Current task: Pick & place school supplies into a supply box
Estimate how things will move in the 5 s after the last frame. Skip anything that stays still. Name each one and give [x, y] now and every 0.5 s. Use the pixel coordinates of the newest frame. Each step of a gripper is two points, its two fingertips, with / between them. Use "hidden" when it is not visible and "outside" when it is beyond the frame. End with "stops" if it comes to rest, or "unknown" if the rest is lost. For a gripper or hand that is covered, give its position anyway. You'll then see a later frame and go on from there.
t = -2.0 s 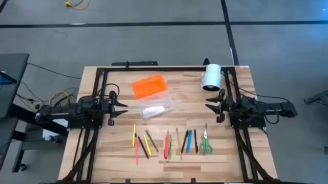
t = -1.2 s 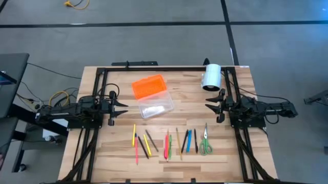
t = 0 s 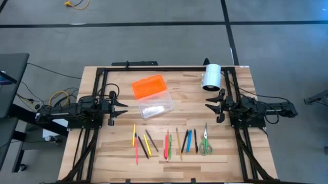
robot's left gripper: [128, 107]/[128, 111] [128, 107]/[128, 111] [128, 107]/[128, 111] [127, 112]/[126, 116] [125, 117]/[124, 121] [126, 104]/[126, 108] [125, 104]/[125, 108] [128, 105]/[128, 109] [127, 112]/[126, 116] [109, 97]/[109, 102] [142, 108]/[141, 113]
robot's right gripper: [205, 104]/[205, 100] [205, 104]/[205, 100] [205, 104]/[205, 100] [206, 103]/[206, 99] [225, 111]/[223, 105] [219, 120]/[217, 114] [209, 123]/[207, 117] [195, 113]/[194, 108] [186, 114]/[185, 109] [185, 113]/[183, 106] [190, 114]/[189, 107]

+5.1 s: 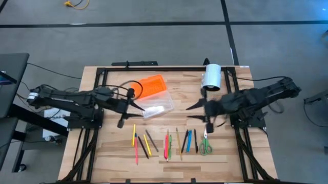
robot's left gripper: [145, 111]/[144, 116] [146, 116]/[145, 121] [144, 130]/[143, 134] [137, 127]/[138, 130] [138, 128]/[139, 132] [133, 133]/[134, 137] [135, 138]/[135, 141] [134, 138]/[134, 142] [130, 132]/[131, 136] [128, 138]/[128, 141] [134, 143]/[136, 146]
robot's right gripper: [187, 116]/[186, 110] [180, 120]/[180, 115] [179, 117]/[179, 112] [183, 125]/[183, 119] [186, 126]/[186, 121] [186, 129]/[186, 124] stops

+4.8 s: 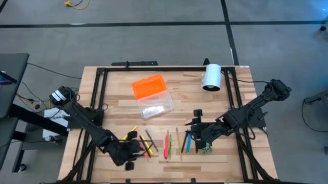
yellow pen: [129, 134] [129, 134] [129, 134] hidden [130, 135] [130, 135] hidden hidden hidden hidden [153, 106]
robot's left gripper: [146, 149]/[146, 154] [126, 141]/[128, 144] [126, 131]/[128, 134] [128, 131]/[129, 134] [127, 132]/[128, 135] [127, 133]/[128, 134] [130, 127]/[130, 128] [135, 124]/[135, 125] [150, 104]/[150, 104] [152, 100]/[152, 102] [153, 106]/[154, 111]

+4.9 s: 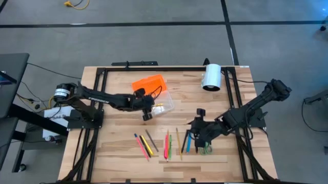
robot's left gripper: [152, 102]/[153, 107] [152, 121]/[152, 126] [147, 125]/[149, 130] stops
robot's right gripper: [187, 130]/[187, 125] [197, 134]/[198, 131] [203, 144]/[205, 141] [203, 150]/[206, 147] [205, 150]/[208, 147] [205, 154]/[209, 152] [208, 156]/[211, 153] [208, 155]/[211, 152] [209, 152]/[210, 151] [209, 148]/[210, 146] [209, 148]/[210, 146]

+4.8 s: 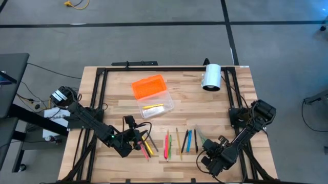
green-handled scissors: [204, 140] [204, 138] [203, 135] [200, 131] [185, 120] [171, 108] [160, 99] [158, 100] [157, 103] stops
robot's left gripper: [146, 125]/[148, 130] [146, 125]/[148, 130] [146, 125]/[148, 130] [146, 125]/[148, 130] [146, 124]/[147, 129] [143, 124]/[144, 129] [139, 129]/[141, 134] stops
robot's right gripper: [209, 148]/[210, 146] [208, 147]/[210, 145] [208, 143]/[209, 142] [204, 139]/[206, 137] [193, 127]/[194, 125] [178, 111]/[178, 109] [168, 102]/[168, 100] [167, 101]/[167, 99] stops

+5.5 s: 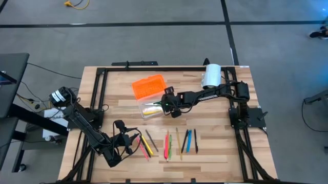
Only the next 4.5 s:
robot's left gripper: [138, 128]/[139, 133] [138, 129]/[139, 134] [138, 139]/[138, 144] [140, 139]/[139, 144] [140, 140]/[139, 145] [141, 142]/[139, 147] [138, 142]/[137, 145] [137, 144]/[136, 145] [132, 144]/[131, 145] [134, 145]/[134, 147]
robot's right gripper: [167, 103]/[166, 98] [164, 104]/[162, 99] [176, 128]/[175, 123] [193, 155]/[192, 150] [203, 163]/[203, 158] stops

